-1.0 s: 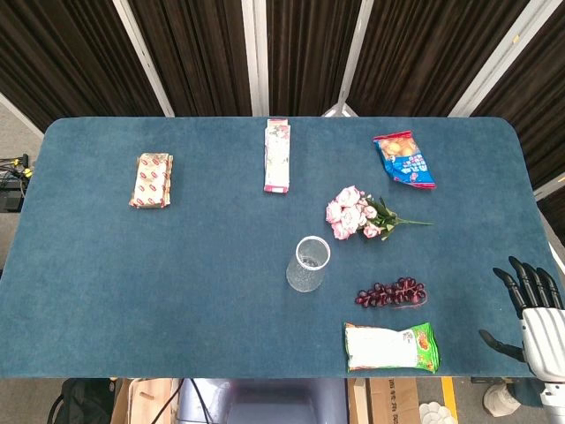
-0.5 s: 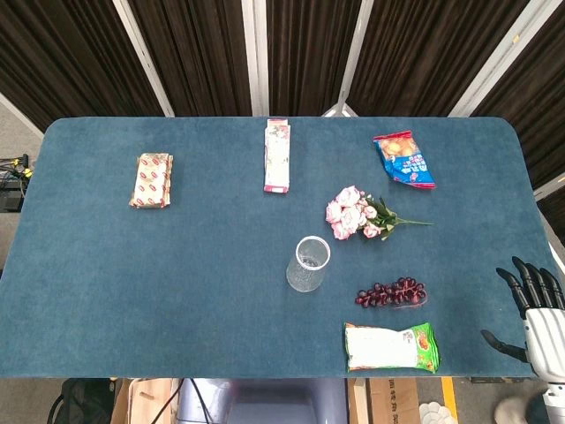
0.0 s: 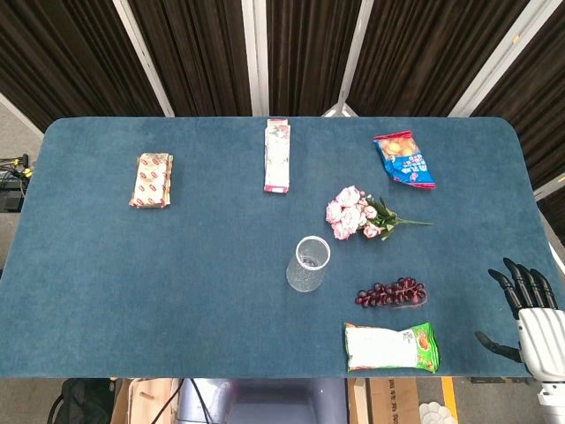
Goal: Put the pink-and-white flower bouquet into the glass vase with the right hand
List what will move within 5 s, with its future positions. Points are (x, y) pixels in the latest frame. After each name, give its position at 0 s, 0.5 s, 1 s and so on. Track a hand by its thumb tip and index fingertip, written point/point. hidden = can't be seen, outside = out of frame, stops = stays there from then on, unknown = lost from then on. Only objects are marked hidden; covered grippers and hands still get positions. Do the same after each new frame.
pink-and-white flower bouquet: (362, 216) (362, 216) (362, 216) (362, 216) (362, 216) (362, 216) (362, 217) (366, 213) (376, 185) (391, 138) (370, 134)
right robot hand: (475, 333)/(488, 270) (450, 314)/(459, 251) (421, 265)/(423, 207) (394, 253)/(391, 197) (380, 241)/(378, 191) (367, 235)/(361, 188) (357, 231)/(353, 192) (363, 220)/(362, 186) (375, 193)/(382, 157) (386, 144)/(401, 114) (370, 140)/(384, 111)

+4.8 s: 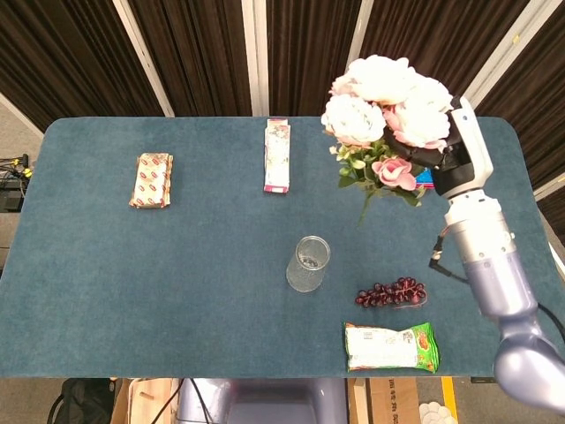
pink-and-white flower bouquet: (385, 125) (349, 146) (324, 169) (316, 185) (314, 202) (311, 213) (304, 223) (309, 230) (332, 235) (322, 223) (322, 223)
right robot hand: (386, 132)/(399, 102) (346, 153)/(361, 123) (323, 175)/(336, 143) (317, 191)/(327, 159) (312, 205)/(323, 175) (309, 214)/(318, 186) (305, 232)/(304, 184) (311, 247)/(307, 184) (324, 262)/(329, 191) (340, 273)/(339, 204) (382, 277)/(382, 209)

